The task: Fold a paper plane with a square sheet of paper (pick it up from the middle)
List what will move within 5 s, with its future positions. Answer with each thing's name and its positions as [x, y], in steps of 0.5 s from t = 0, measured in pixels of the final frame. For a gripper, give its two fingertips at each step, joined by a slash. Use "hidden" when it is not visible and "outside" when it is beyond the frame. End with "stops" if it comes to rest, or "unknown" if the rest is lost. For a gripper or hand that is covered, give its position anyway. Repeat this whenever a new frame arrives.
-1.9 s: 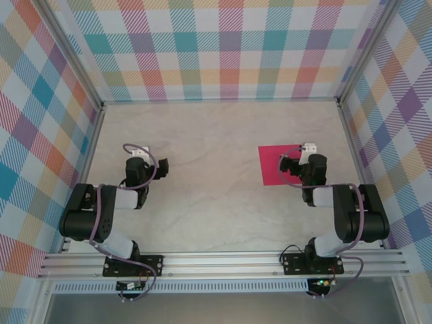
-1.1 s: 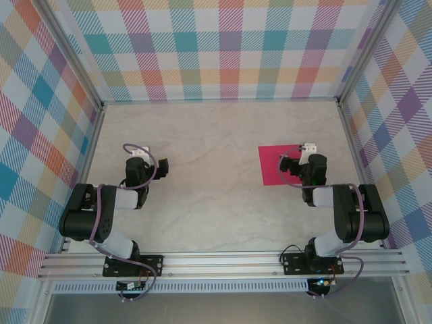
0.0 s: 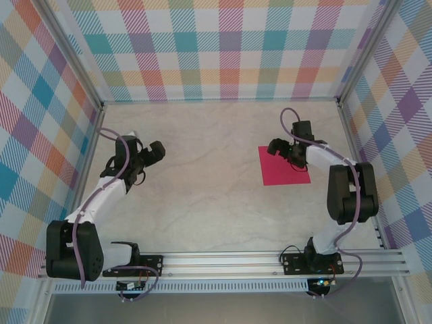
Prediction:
red square sheet of paper: [284, 165] [284, 165] [265, 180] [257, 191] [257, 191] [257, 190] [257, 190] [257, 191] [254, 191] [238, 188] [217, 183]
robot's left gripper: [138, 157]/[159, 147] [144, 165]/[164, 154] [146, 166]/[165, 155] [152, 168]/[170, 157] [155, 169]/[173, 159] [155, 171]/[174, 160] [155, 171]/[174, 160] [156, 171]/[174, 160] [155, 171]/[174, 160] [160, 174]/[176, 163] [180, 177]/[189, 170]
robot's right gripper: [271, 150]/[291, 159] [265, 152]/[285, 160] [245, 169]/[265, 176] [244, 181]/[267, 179] [243, 190]/[265, 186] [245, 191]/[266, 186] [246, 189]/[264, 186] [246, 193]/[267, 190] [248, 196]/[265, 194] [231, 187]/[236, 187] [220, 186]/[223, 187]

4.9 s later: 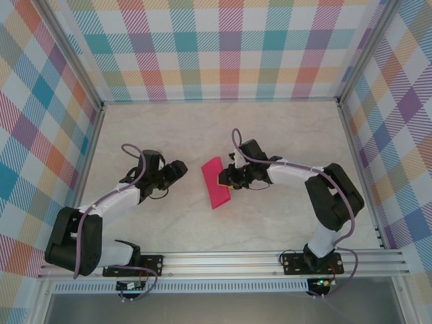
robot's left gripper: [175, 177]/[186, 169] [203, 183]/[208, 180] [215, 182]/[215, 182] [215, 182]/[215, 181] [216, 181]/[216, 181] [212, 180]/[218, 178] [206, 178]/[216, 174] [202, 179]/[212, 175] stops
robot's right gripper: [218, 183]/[221, 184] [223, 189]/[227, 191] [224, 190]/[229, 192] [224, 181]/[236, 184] [223, 185]/[234, 186] [226, 186]/[233, 187] stops

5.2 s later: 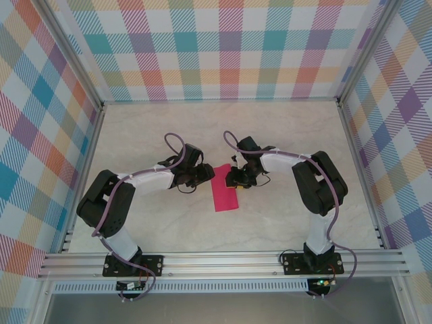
robot's left gripper: [203, 179]/[212, 175] [210, 181]/[216, 178] [214, 180]/[218, 178] stops
robot's right gripper: [229, 186]/[235, 187] [228, 186]/[235, 187] [228, 186]/[235, 187] [228, 186]/[235, 187] [231, 182]/[240, 183] [226, 183]/[229, 183] [233, 189]/[234, 189] [233, 196]/[235, 196] [234, 202]/[236, 202] [233, 195]/[236, 195] [228, 178]/[230, 178]

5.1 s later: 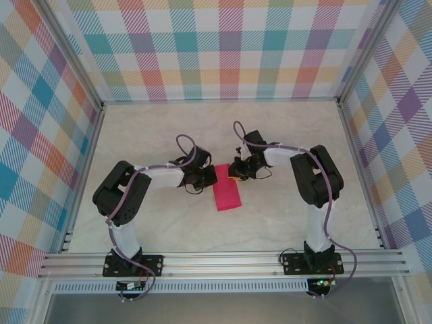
robot's left gripper: [215, 181]/[215, 181] [215, 181]/[215, 181] [215, 181]/[216, 181] [216, 181]/[216, 181] [228, 173]/[230, 172] [232, 172]/[233, 172] [232, 172]/[233, 172] [232, 172]/[233, 172] [232, 172]/[233, 172] [231, 170]/[231, 169] [224, 164]/[226, 163]
robot's right gripper: [229, 176]/[231, 177] [226, 166]/[228, 167] [229, 165]/[231, 166] [235, 185]/[236, 186] [234, 186]/[235, 186] [234, 186]/[235, 186] [236, 197]/[237, 197] [242, 209]/[244, 210] [232, 186]/[234, 187] [233, 192]/[235, 193] [235, 196]/[237, 197]

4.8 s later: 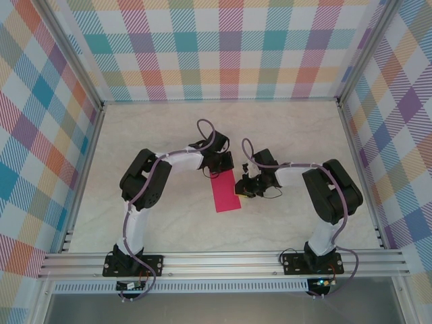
red square sheet of paper: [225, 188] [226, 191] [226, 191] [226, 191] [226, 191] [226, 191] [223, 190] [211, 181] [201, 168] [206, 184] [208, 189]
robot's left gripper: [229, 167]/[230, 167] [208, 154]/[215, 152] [191, 185]/[202, 179] [207, 195]/[218, 188] [215, 200]/[225, 193] [219, 199]/[224, 195] [215, 198]/[216, 197] [204, 186]/[204, 186] [197, 170]/[197, 170] [204, 192]/[204, 192] [202, 193]/[202, 193]
robot's right gripper: [235, 195]/[236, 195] [235, 191]/[239, 193] [226, 173]/[234, 173] [225, 174]/[233, 175] [226, 173]/[233, 175] [225, 171]/[233, 174] [234, 172]/[240, 174] [237, 178]/[242, 179] [238, 174]/[243, 175] [234, 180]/[239, 181] [216, 193]/[219, 194]

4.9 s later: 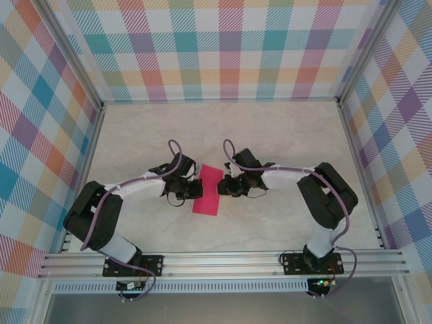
robot's left gripper: [201, 194]/[201, 194] [200, 197]/[207, 196] [203, 200]/[209, 198] [204, 197]/[212, 194] [207, 195]/[210, 194] [208, 194]/[208, 194] [208, 195]/[208, 195] [209, 194]/[212, 193] stops
robot's right gripper: [218, 193]/[221, 193] [215, 193]/[218, 193] [214, 192]/[217, 193] [215, 192]/[218, 193] [216, 188]/[220, 189] [212, 191]/[217, 193] [211, 190]/[212, 190] [217, 192]/[217, 192] stops

